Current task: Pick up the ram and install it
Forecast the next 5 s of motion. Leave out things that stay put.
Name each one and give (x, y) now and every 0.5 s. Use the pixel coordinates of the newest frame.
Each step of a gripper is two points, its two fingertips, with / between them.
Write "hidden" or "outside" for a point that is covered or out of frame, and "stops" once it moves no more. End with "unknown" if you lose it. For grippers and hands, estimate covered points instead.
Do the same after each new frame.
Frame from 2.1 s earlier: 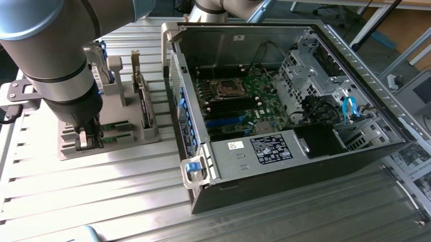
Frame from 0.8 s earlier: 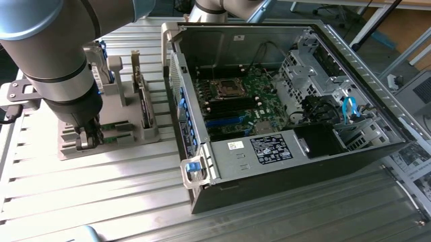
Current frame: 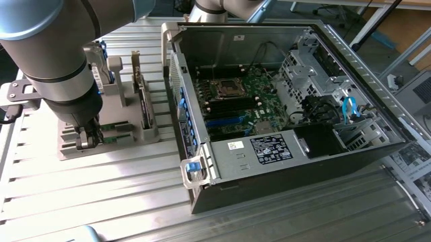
green RAM stick: (97, 142) (97, 141) (96, 141) (96, 140) (95, 139) (94, 138) (94, 136) (93, 135) (92, 133) (91, 131) (90, 130)
black two-finger gripper: (96, 143)/(95, 141) (95, 142)/(94, 140) (95, 142)/(94, 139) (94, 141)/(93, 138) (93, 140)/(93, 138) (92, 139)/(92, 136) (92, 137)/(91, 135) (91, 136)/(90, 133) (90, 134)/(89, 131) (89, 132)/(88, 129) (88, 130)/(88, 128)

